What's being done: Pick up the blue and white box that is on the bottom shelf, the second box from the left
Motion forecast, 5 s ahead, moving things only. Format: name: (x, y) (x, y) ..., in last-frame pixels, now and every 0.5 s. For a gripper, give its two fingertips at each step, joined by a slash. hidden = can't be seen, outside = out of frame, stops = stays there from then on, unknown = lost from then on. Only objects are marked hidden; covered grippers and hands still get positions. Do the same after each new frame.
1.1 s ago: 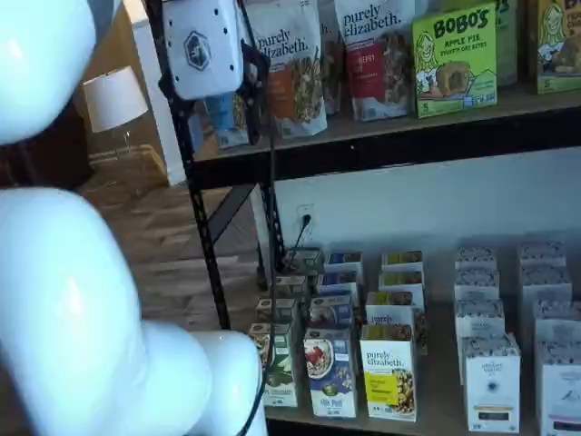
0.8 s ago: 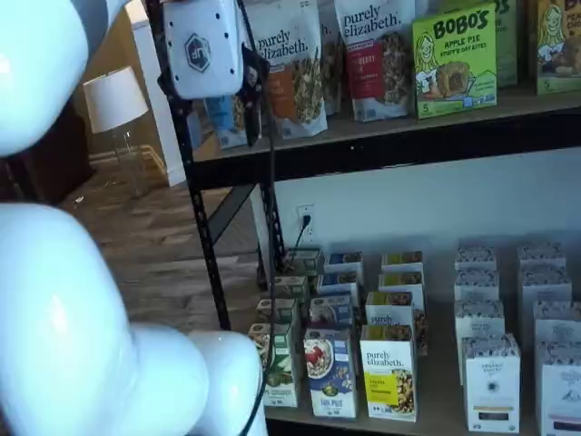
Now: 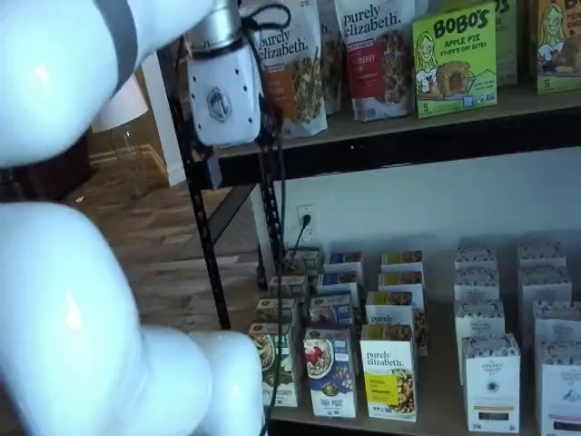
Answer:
gripper: (219, 182)/(268, 179) (233, 213)/(279, 209) (233, 246)/(276, 246) (241, 268)/(282, 269) (254, 287)/(293, 284) (265, 291)/(304, 288) (266, 305)/(304, 302) (268, 320)/(305, 319) (274, 332)/(311, 330) (275, 332)/(311, 330) (273, 338)/(308, 338)

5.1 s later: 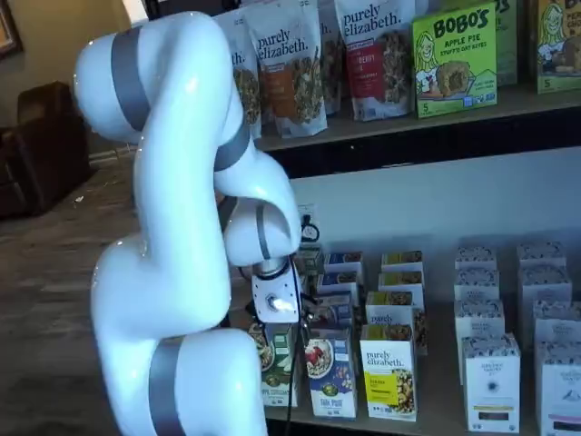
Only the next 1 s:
gripper: (273, 339)/(308, 339) (278, 342)/(312, 340) (288, 339)/(321, 338)

